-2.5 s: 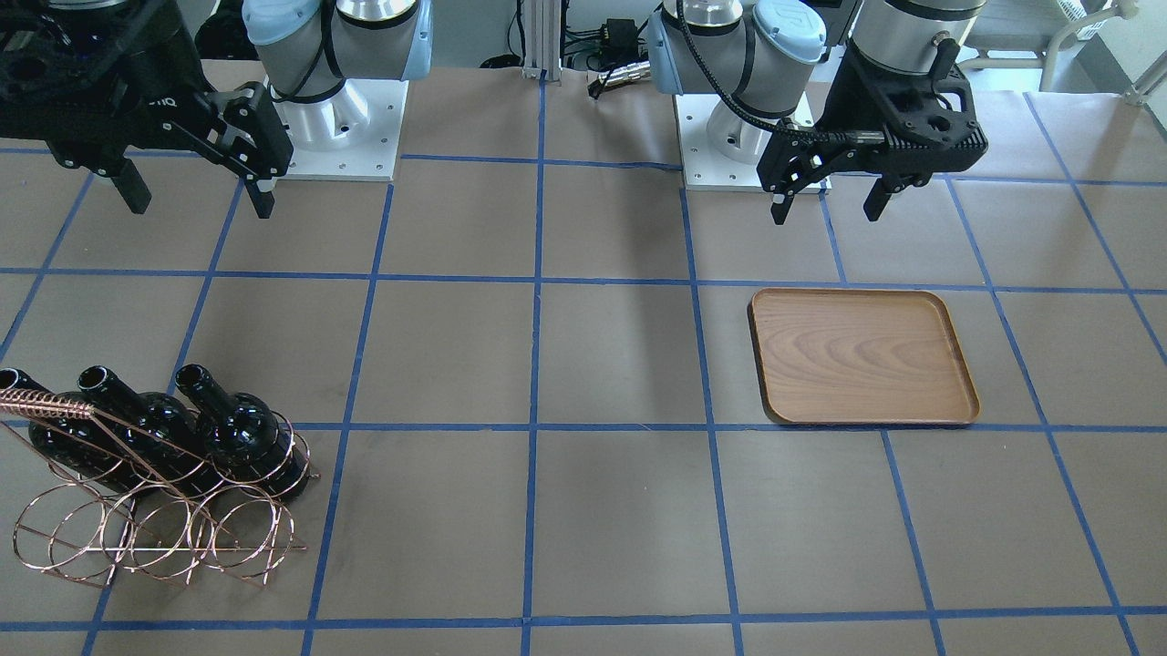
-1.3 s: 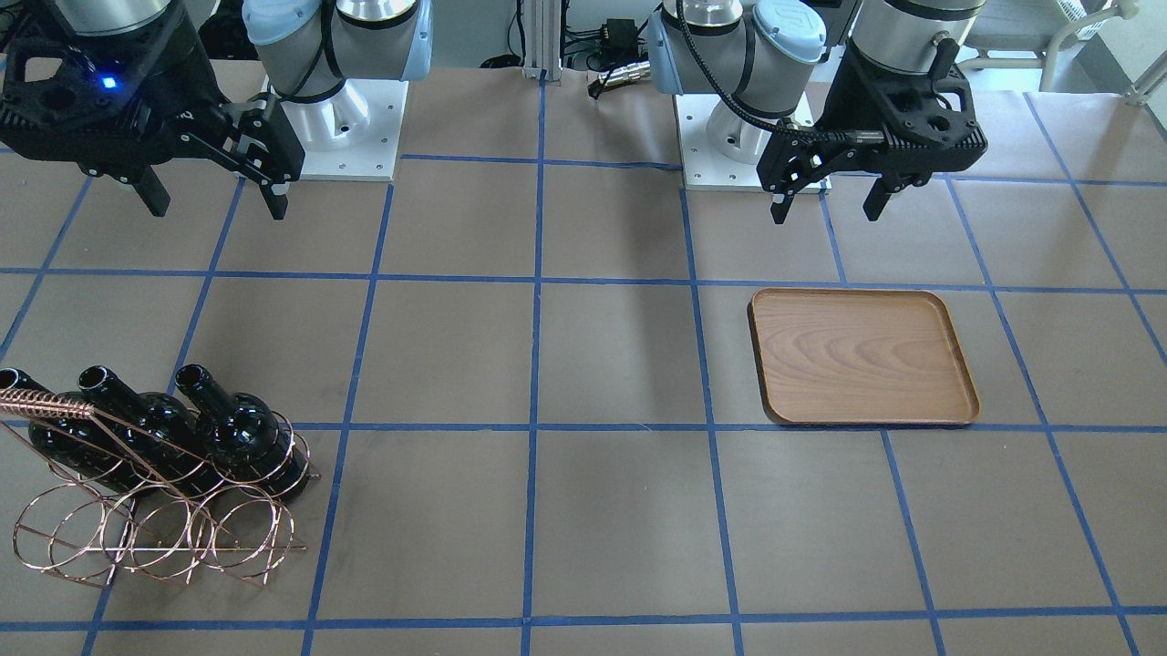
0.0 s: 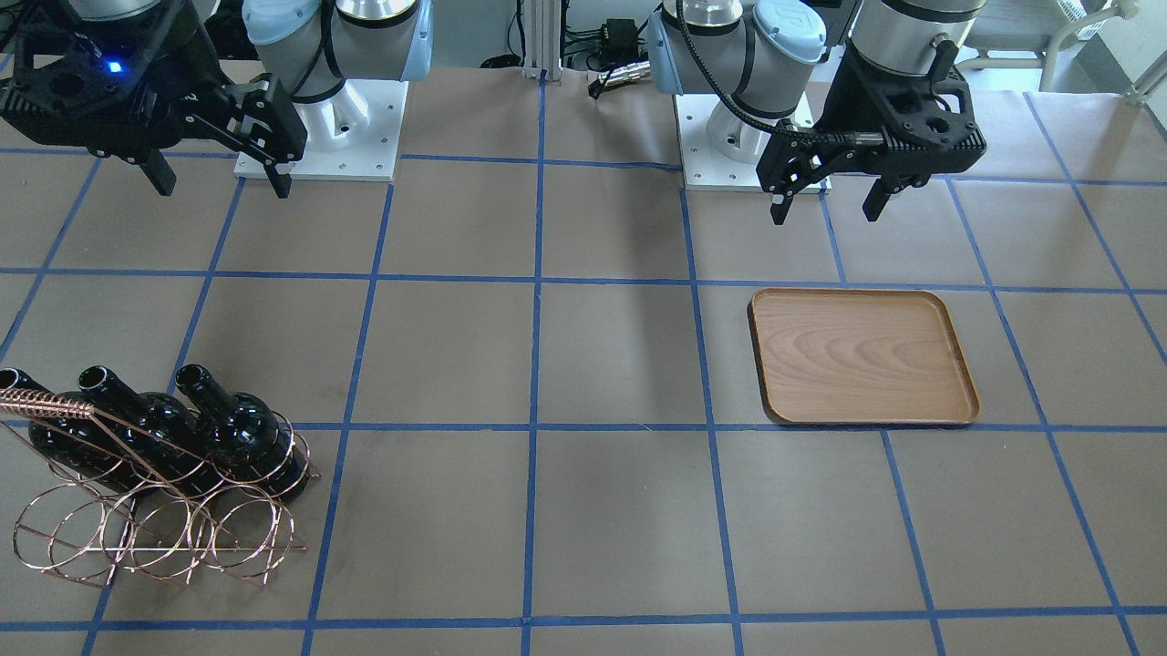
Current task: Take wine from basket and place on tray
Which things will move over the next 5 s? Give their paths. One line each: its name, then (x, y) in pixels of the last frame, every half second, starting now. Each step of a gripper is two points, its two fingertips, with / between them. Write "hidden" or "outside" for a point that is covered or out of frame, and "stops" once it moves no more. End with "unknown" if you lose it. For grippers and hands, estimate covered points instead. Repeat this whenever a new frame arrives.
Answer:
dark wine bottle: (162, 437) (162, 437) (162, 437) (162, 437) (162, 437) (162, 437) (162, 437) (162, 437) (162, 437) (162, 437) (145, 405)
robot's right gripper: (283, 193)/(176, 190) (283, 194)/(176, 191) (262, 195)/(154, 193) (187, 258)/(84, 258) (156, 319)/(55, 323) (158, 350)/(76, 356) (154, 371)/(73, 379) (152, 384)/(78, 392) (149, 387)/(85, 394) (140, 389)/(98, 394) (127, 388)/(91, 392)

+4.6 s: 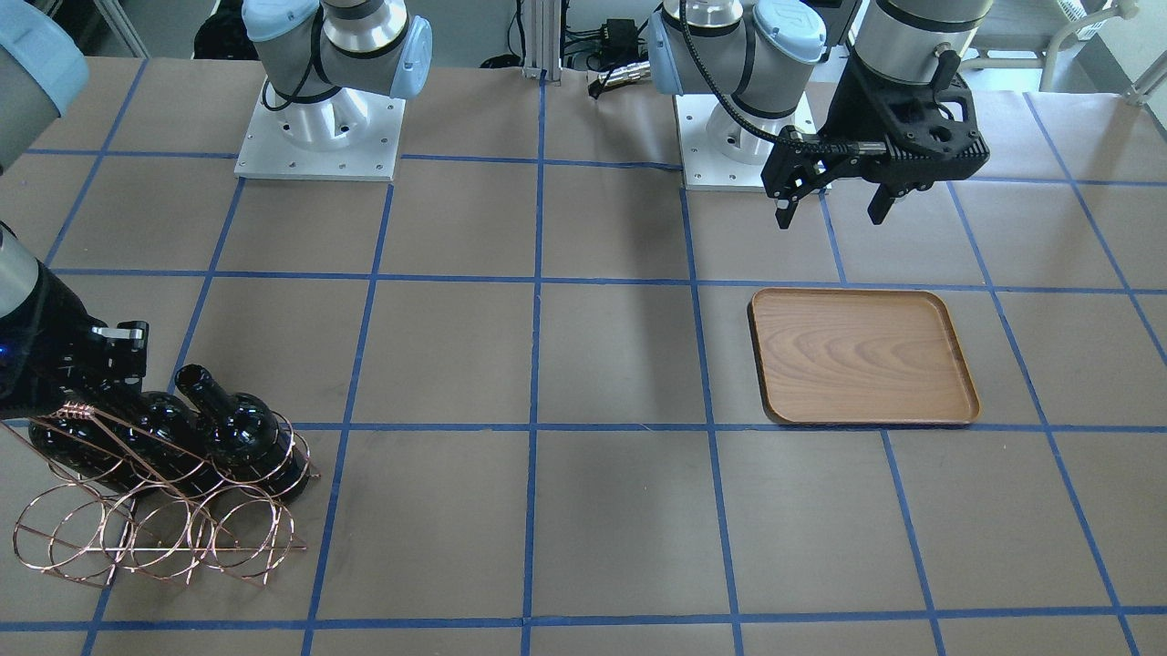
dark wine bottle: (162, 437) (139, 395) (116, 353) (177, 319) (330, 292) (482, 265) (573, 283) (602, 302) stops
robot's left gripper: (869, 219)/(785, 224) (868, 220)/(784, 225) (864, 222)/(781, 226) (864, 222)/(781, 227) (867, 219)/(783, 224) (873, 220)/(791, 226) (919, 221)/(840, 234) (951, 220)/(874, 237) (947, 219)/(871, 236) (941, 216)/(866, 232) (931, 221)/(857, 236)
robot's right gripper: (137, 389)/(98, 394) (124, 388)/(88, 392) (91, 336)/(51, 340) (83, 179)/(39, 180) (262, 107)/(223, 104) (480, 161)/(447, 155) (602, 235)/(575, 229) (621, 250)/(595, 243) (623, 252)/(597, 246) (643, 253)/(590, 242) (619, 237)/(533, 230)

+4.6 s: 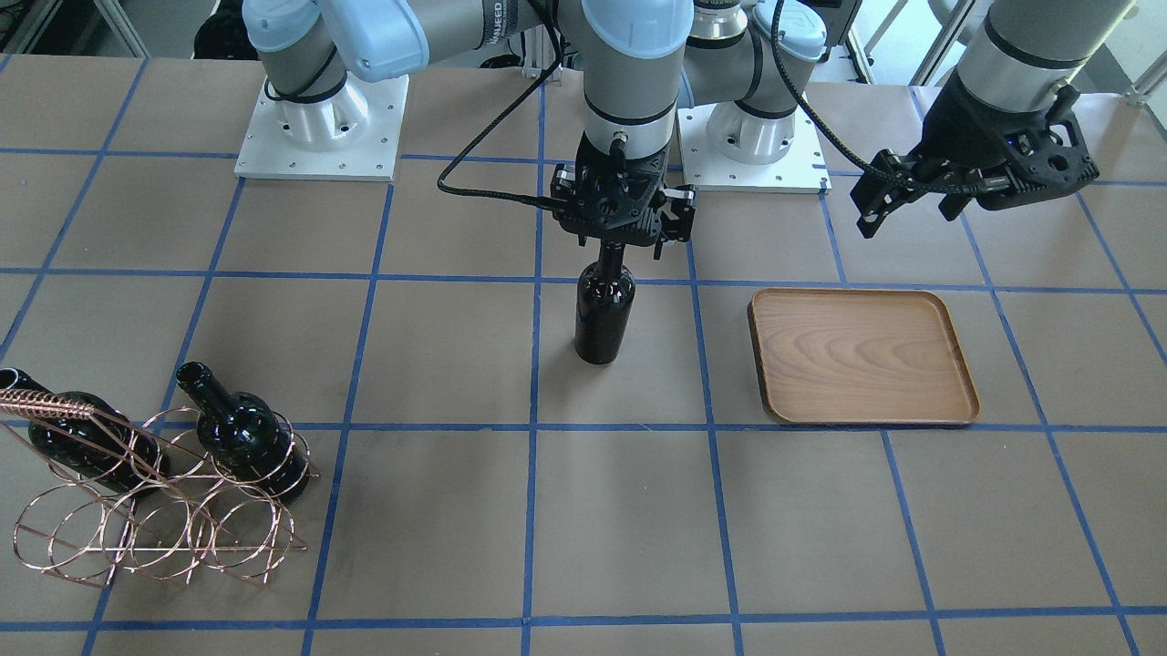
robot's left gripper: (940, 216)/(865, 232) (924, 222)/(849, 236) (823, 218)/(741, 220) (713, 203)/(633, 194) (677, 221)/(599, 209) (657, 253)/(583, 240) (644, 267)/(582, 256) (635, 269)/(587, 261) (636, 266)/(588, 258) (629, 262)/(596, 256) (629, 262)/(604, 257)
robot's right gripper: (652, 253)/(585, 240) (576, 224)/(486, 219) (390, 189)/(287, 187) (282, 200)/(173, 185) (303, 206)/(200, 195) (312, 207)/(211, 197) stops

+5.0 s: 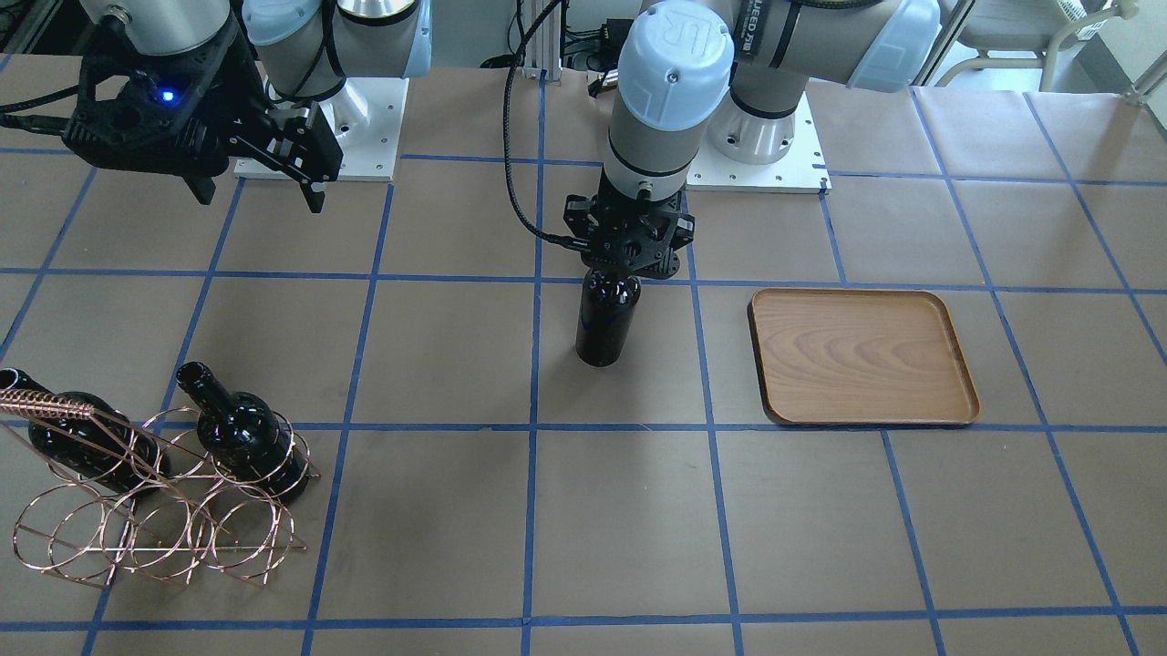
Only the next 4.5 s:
dark wine bottle: (607, 306) (723, 313) (823, 316) (887, 312) (892, 314) stops
robot's left gripper: (632, 261)/(606, 257) (723, 261)/(695, 259) (878, 265)/(849, 263) (943, 268)/(917, 265) (955, 276)/(931, 273) (949, 280)/(925, 278) (964, 282)/(924, 279) (984, 270)/(908, 273) (953, 259)/(870, 275) (870, 249)/(783, 251)

